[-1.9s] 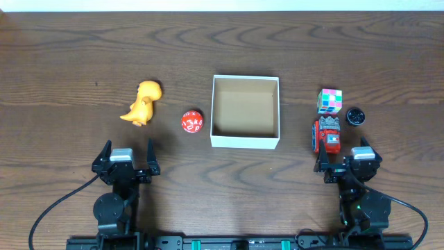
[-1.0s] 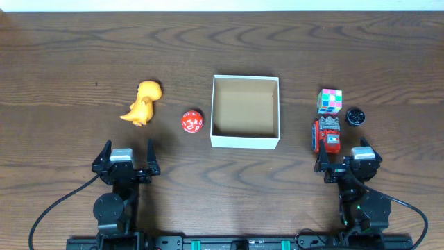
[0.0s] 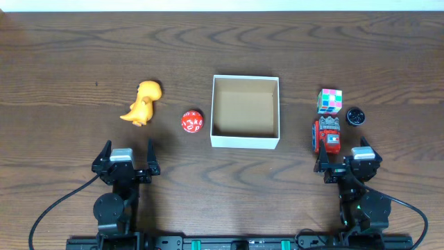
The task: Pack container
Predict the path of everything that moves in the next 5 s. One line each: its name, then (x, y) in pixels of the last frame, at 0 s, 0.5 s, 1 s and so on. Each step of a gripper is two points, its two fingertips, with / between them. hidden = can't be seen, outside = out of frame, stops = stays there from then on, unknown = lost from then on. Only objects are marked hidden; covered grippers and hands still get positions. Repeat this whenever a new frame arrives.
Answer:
robot's right gripper: (322, 140)/(360, 138) (322, 140)/(360, 138) (322, 140)/(360, 138) (322, 140)/(360, 138) (322, 140)/(360, 138) (322, 140)/(360, 138) (334, 132)/(371, 136) (344, 67)/(388, 71) (333, 91)/(372, 90) (322, 105)/(358, 111) (321, 116)/(356, 119)

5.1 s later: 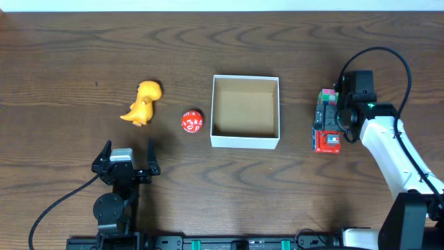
red toy fire truck: (326, 135) (326, 135) (326, 135) (325, 133) (325, 124) (308, 76) (279, 78) (246, 93) (257, 110) (262, 117) (262, 120)
robot's right gripper: (321, 117)/(355, 120) (314, 125)/(347, 126) (314, 137)/(341, 137) (318, 131)/(337, 131) (319, 122)/(338, 122) (309, 70)/(328, 69) (256, 72)/(275, 68) (238, 92)/(257, 91) (247, 110)/(266, 111) (253, 114)/(272, 116) (252, 118)/(271, 118)

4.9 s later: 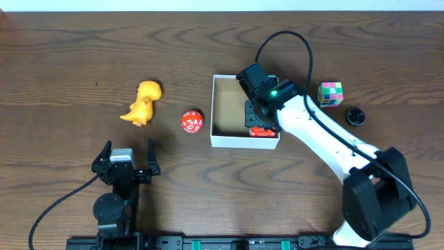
robot's right gripper: (253, 118)/(272, 118) (252, 117)/(270, 117) (253, 119)/(271, 119) (253, 119)/(271, 119) (252, 120)/(271, 120) (252, 121)/(272, 121) (251, 121)/(273, 120) (255, 107)/(259, 107) (263, 117)/(264, 117) (261, 121)/(261, 121) (258, 117)/(260, 117)

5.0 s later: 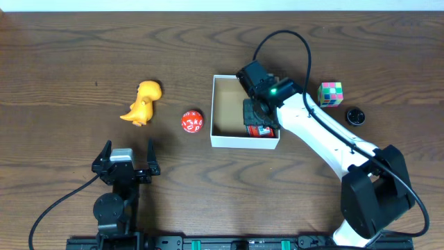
red toy fire truck: (259, 123) (259, 123) (260, 123) (268, 125) stops
multicolored puzzle cube: (330, 94) (330, 94) (330, 94) (330, 94) (330, 94) (330, 94) (329, 94) (325, 92) (316, 89) stops
robot's right gripper: (258, 117)/(260, 117) (249, 105)/(249, 105) (246, 115)/(246, 115) (260, 113)/(260, 113) (253, 68)/(260, 67) (339, 60)/(368, 63) (353, 66)/(381, 68) (323, 87)/(347, 86) (315, 85)/(338, 83) (313, 68)/(336, 71) (309, 70)/(332, 76)

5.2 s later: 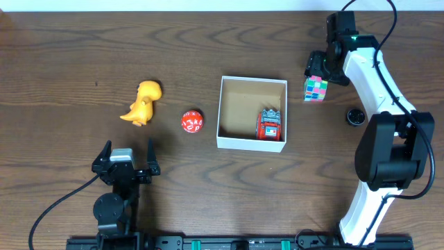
multicolored puzzle cube: (316, 89) (316, 89) (316, 89) (316, 89) (318, 86) (317, 70) (303, 59) (281, 66) (269, 80) (264, 98) (248, 108)
robot's right gripper: (311, 71)/(334, 78) (310, 71)/(335, 78) (304, 83)/(328, 87) (306, 87)/(325, 89) (307, 87)/(325, 89) (313, 66)/(332, 68) (292, 50)/(313, 49) (271, 64)/(292, 61) (261, 84)/(280, 77) (264, 96)/(275, 75) (260, 97)/(270, 74)

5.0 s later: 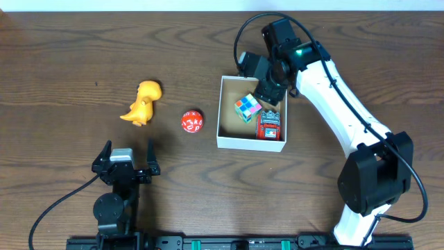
multicolored puzzle cube: (248, 108) (248, 108) (248, 108) (248, 108) (248, 108) (248, 108) (248, 108) hidden (262, 101) stops
robot's right gripper: (260, 97)/(270, 74) (244, 88)/(244, 88) (228, 97)/(228, 97) (222, 109)/(222, 109) (225, 110)/(225, 110) (228, 114)/(228, 114) (238, 113)/(238, 113) (253, 108)/(253, 108) (257, 112)/(257, 112) (239, 94)/(239, 94) (238, 94)/(238, 94)

